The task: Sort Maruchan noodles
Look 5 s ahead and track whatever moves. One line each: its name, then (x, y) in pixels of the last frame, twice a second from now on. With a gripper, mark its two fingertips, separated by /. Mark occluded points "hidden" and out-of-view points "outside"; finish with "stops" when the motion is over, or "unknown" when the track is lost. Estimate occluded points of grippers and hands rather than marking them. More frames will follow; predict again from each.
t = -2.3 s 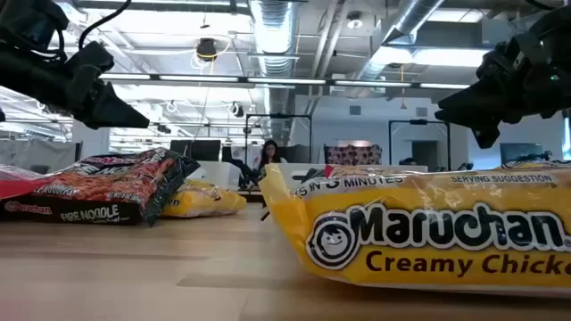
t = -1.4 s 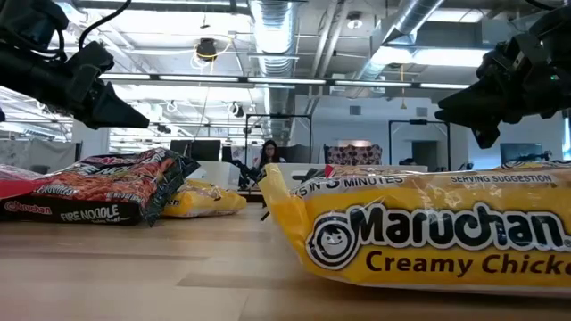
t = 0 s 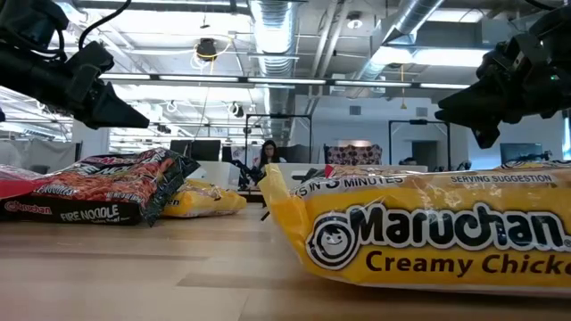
robot's left gripper: (147, 126)/(147, 124) (147, 126)/(147, 124) (147, 126)/(147, 124) (149, 120)/(152, 114) (151, 116)/(154, 109) (150, 120)/(153, 111) (145, 126)/(153, 111) (158, 61)/(157, 40) (162, 27)/(162, 6) (185, 52)/(186, 31) (188, 75)/(188, 51)
robot's right gripper: (439, 110)/(435, 121) (439, 110)/(435, 121) (439, 110)/(435, 121) (439, 110)/(435, 121) (438, 107)/(435, 118) (438, 106)/(434, 117) (438, 106)/(434, 117) (438, 106)/(434, 117) (435, 82)/(431, 95) (432, 73)/(429, 85) (431, 74)/(429, 87)

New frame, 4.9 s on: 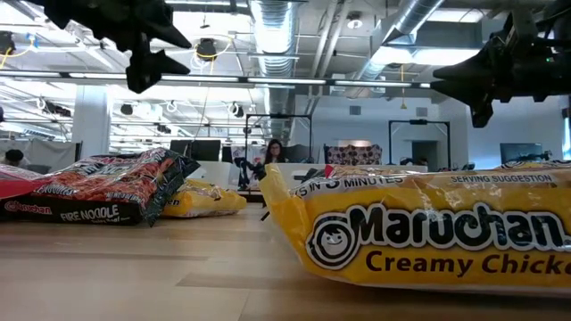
black and red Fire Noodle packet: (105, 188) (105, 188) (105, 188) (105, 188) (105, 188) (105, 188) (105, 189) (109, 187) (121, 183) (139, 180) (150, 179)
robot's left gripper: (189, 71)/(189, 48) (178, 64)/(178, 38) (153, 101)/(150, 85) (141, 132)/(133, 117) (132, 161)/(122, 149) (117, 174)/(107, 162) (122, 172)/(115, 164) (115, 166)/(115, 166) (138, 138)/(138, 138) (155, 119)/(155, 119) (155, 126)/(152, 121)
robot's right gripper: (431, 74)/(429, 86) (431, 80)/(429, 92) (431, 80)/(429, 92) (432, 87)/(429, 99) stops

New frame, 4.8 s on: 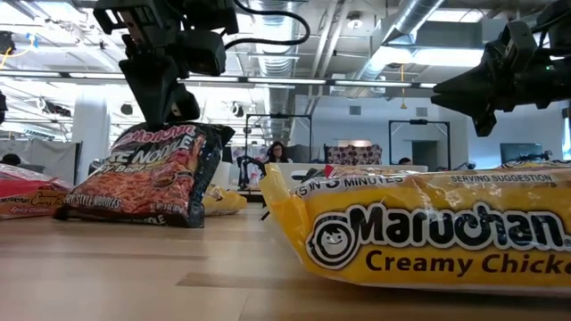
black and red Fire Noodle packet: (150, 177) (150, 182) (150, 185) (148, 187) (151, 183) (179, 159) (215, 135) (226, 115) (214, 132) (213, 154) (211, 164)
robot's left gripper: (153, 124)/(153, 124) (172, 141)/(162, 131) (167, 159)/(155, 146) (161, 171)/(148, 157) (154, 168)/(153, 167) (169, 137)/(169, 137) (211, 117)/(211, 117) (222, 98)/(222, 98) (207, 118)/(207, 118) (208, 143)/(208, 143) (211, 154)/(211, 154)

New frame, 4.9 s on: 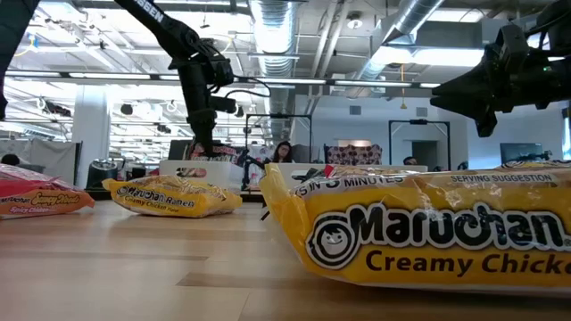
robot's left gripper: (211, 154)/(211, 154) (210, 154)/(210, 154) (207, 151)/(209, 152) (217, 119)/(220, 117) (221, 102)/(222, 96) (232, 70)/(232, 61) (220, 35)/(221, 24) (201, 12)/outside (169, 3)/outside outside outside
robot's right gripper: (430, 92)/(429, 103) (430, 92)/(429, 103) (430, 92)/(429, 103) (433, 51)/(430, 64) (450, 1)/(442, 22) outside outside/(401, 10) outside/(390, 17) outside/(385, 40) (401, 56)/(387, 114) (410, 166)/(395, 202)

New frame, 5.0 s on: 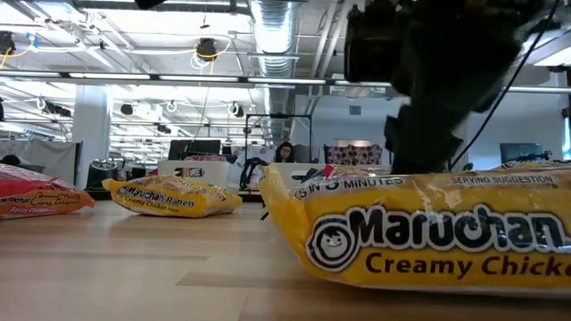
yellow Creamy Chicken ramen packet: (434, 230) (433, 228) (445, 204) (444, 171) (400, 109) (366, 109) (366, 128) (369, 138) (371, 148) (373, 156) (369, 158)
robot's left gripper: outside outside outside outside outside (174, 3)/outside (178, 8)/outside (192, 26)/(191, 17) (201, 35)/(203, 28) (205, 36)/(208, 30) (205, 39)/(207, 33)
robot's right gripper: (410, 166)/(395, 202) (443, 190)/(425, 224) (466, 211)/(460, 226) (454, 191)/(454, 192) (390, 85)/(390, 85) (370, 93)/(370, 93) (369, 112)/(369, 112) (374, 124)/(374, 124) (373, 135)/(373, 135) (373, 142)/(373, 142) (367, 144)/(367, 144)

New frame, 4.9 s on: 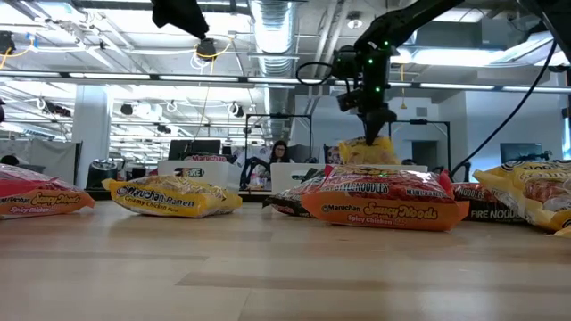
yellow Creamy Chicken ramen packet: (368, 158) (373, 159) (369, 171) stops
robot's left gripper: (205, 38)/(207, 33) (205, 39)/(207, 34) (205, 39)/(207, 34) (203, 40)/(206, 34) (205, 35)/(208, 26) (190, 30)/(189, 17) (158, 30)/(156, 15) (152, 26)/(147, 10) (155, 32)/(151, 17) stops
robot's right gripper: (367, 143)/(367, 143) (373, 145)/(373, 145) (373, 145)/(372, 143) (371, 137)/(370, 134) (376, 131)/(374, 131) (386, 111)/(387, 121) (409, 108)/(404, 120) (486, 115)/(465, 130) (465, 49)/(454, 66) (416, 65)/(416, 86) (393, 121)/(388, 134)

